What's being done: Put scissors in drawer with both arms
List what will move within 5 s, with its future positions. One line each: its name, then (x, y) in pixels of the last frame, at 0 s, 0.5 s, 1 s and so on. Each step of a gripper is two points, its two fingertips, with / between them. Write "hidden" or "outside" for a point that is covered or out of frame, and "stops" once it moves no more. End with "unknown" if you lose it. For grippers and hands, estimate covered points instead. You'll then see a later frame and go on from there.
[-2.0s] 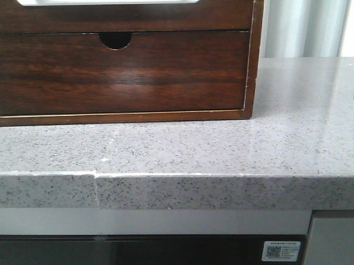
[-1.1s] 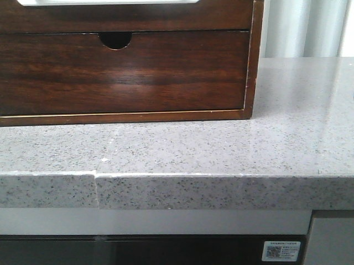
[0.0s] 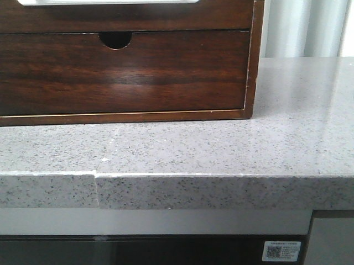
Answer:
dark wooden drawer with white handle: (125, 15) (125, 15) (125, 15) (125, 15) (125, 15) (125, 15) (125, 15) (125, 15) (125, 15) (129, 17) (135, 19)
left gripper: outside outside outside outside outside outside outside (45, 17)/(40, 10) (50, 10)/(44, 5) outside outside

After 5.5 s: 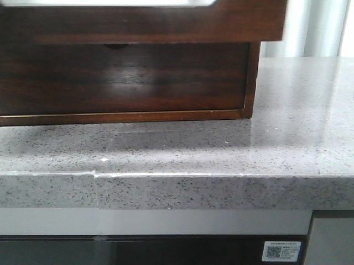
dark wooden drawer with white handle: (141, 22) (150, 27) (157, 31) stops

